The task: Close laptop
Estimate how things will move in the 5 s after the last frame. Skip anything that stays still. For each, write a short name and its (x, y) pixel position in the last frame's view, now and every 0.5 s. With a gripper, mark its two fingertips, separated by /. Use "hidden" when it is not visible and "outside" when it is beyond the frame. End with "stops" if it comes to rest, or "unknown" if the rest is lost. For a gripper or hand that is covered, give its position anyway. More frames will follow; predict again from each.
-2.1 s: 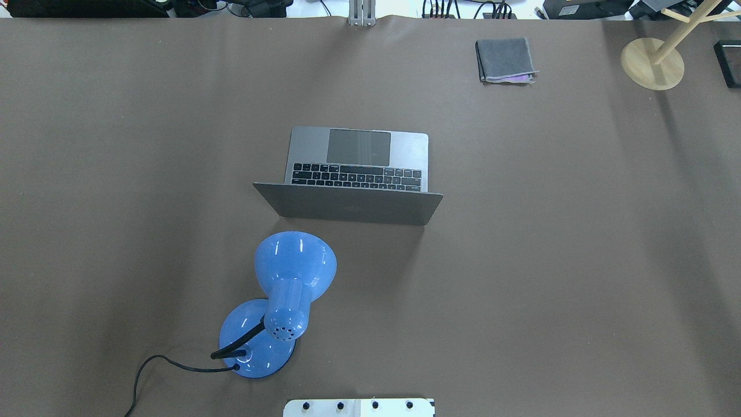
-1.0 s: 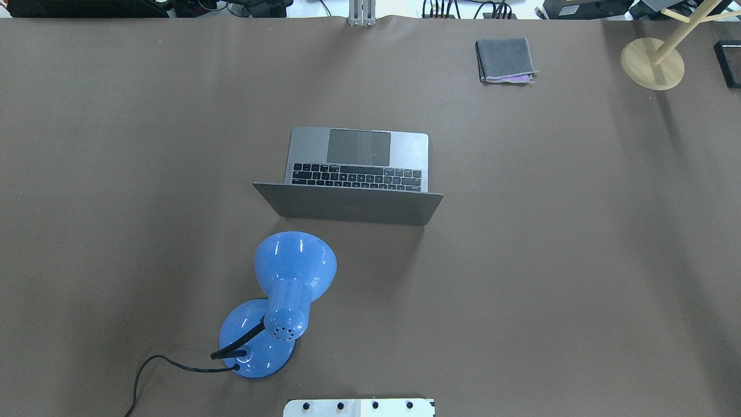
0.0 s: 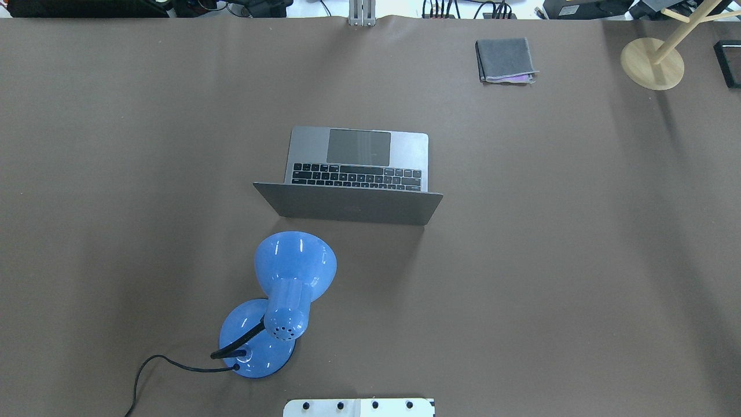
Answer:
robot's left gripper: outside outside (27, 141)/(55, 154) (131, 197)/(153, 205) (211, 235)/(221, 237) (271, 244)/(271, 244) (285, 241)/(285, 241) (286, 231)/(286, 231) (278, 210)/(278, 210) (280, 184)/(280, 184) (281, 164)/(281, 164)
robot's right gripper: outside outside (679, 190)/(717, 192) (565, 219)/(594, 227) (513, 250)/(514, 250) (468, 240)/(468, 240) (437, 224)/(437, 224) (423, 216)/(423, 216) (421, 210)/(421, 210) (422, 197)/(422, 197) (419, 179)/(419, 179)

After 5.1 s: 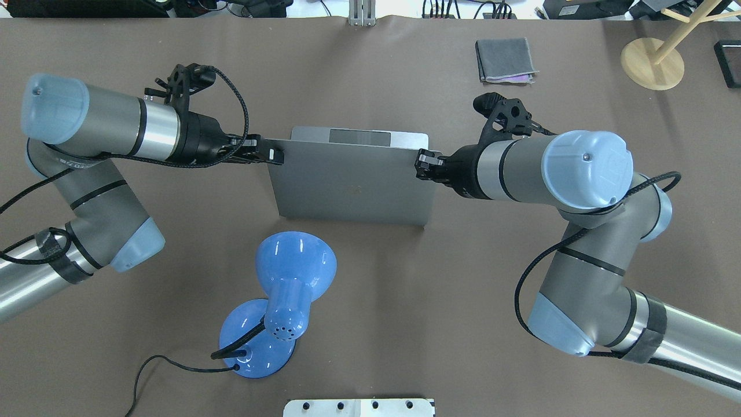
robot's left gripper: (283, 159)/(283, 159) (293, 142)/(293, 142) (290, 134)/(290, 134) (294, 141)/(294, 141) (301, 137)/(301, 137) (270, 128)/(287, 127) (151, 104)/(191, 113) outside/(33, 103) outside outside outside
robot's right gripper: (419, 172)/(419, 172) (419, 146)/(419, 146) (415, 141)/(415, 141) (419, 140)/(419, 140) (414, 136)/(414, 136) (439, 122)/(446, 126) (529, 121)/(569, 130) (693, 143)/outside outside outside outside

